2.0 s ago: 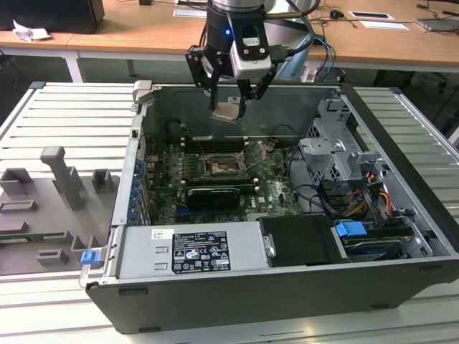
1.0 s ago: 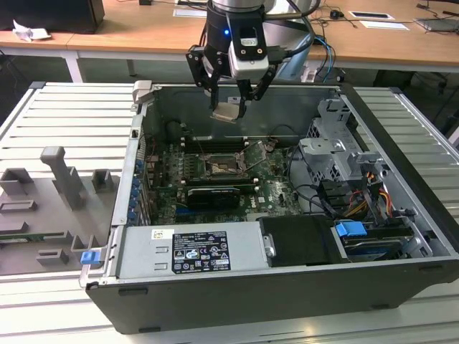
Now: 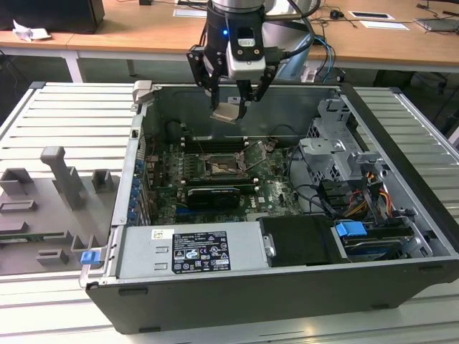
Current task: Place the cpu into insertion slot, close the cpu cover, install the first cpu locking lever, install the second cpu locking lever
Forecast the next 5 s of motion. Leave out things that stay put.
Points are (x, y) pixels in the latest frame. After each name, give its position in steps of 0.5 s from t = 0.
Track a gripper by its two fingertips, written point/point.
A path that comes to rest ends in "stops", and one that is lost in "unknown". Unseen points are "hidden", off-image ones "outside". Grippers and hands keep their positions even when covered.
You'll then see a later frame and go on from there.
square silver CPU chip: (226, 113) (226, 113) (227, 113) (227, 114) (227, 114) (227, 116) (227, 117) (227, 119) stops
gripper: (240, 120)/(217, 113) (241, 120)/(217, 113) (241, 121)/(218, 113) (241, 121)/(218, 113) (241, 121)/(218, 113) (241, 122)/(219, 114) (241, 124)/(221, 114) (241, 126)/(222, 115) (240, 130)/(222, 119) stops

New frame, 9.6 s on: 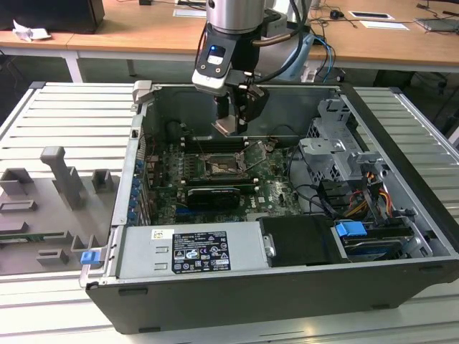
square silver CPU chip: (228, 125) (229, 126) (229, 127) (229, 128) (229, 130) (229, 133) (229, 138) (229, 142) (228, 145) (226, 148) (224, 150)
gripper: (240, 136)/(225, 123) (240, 137)/(225, 123) (239, 137)/(226, 124) (239, 139)/(227, 125) (238, 143)/(229, 128) (237, 146)/(231, 131) (235, 151)/(230, 135) (235, 155)/(230, 139) (234, 158)/(230, 143) (231, 161)/(227, 146) (229, 163)/(225, 148)

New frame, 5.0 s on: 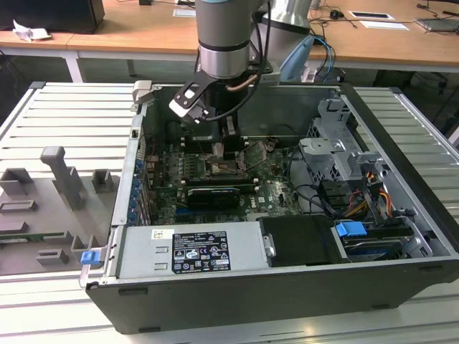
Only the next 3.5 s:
square silver CPU chip: (224, 150) (223, 154) (223, 158) (222, 161) (222, 162) stops
gripper: (229, 163)/(225, 148) (228, 166)/(225, 151) (227, 170)/(224, 155) (226, 172)/(223, 158) stops

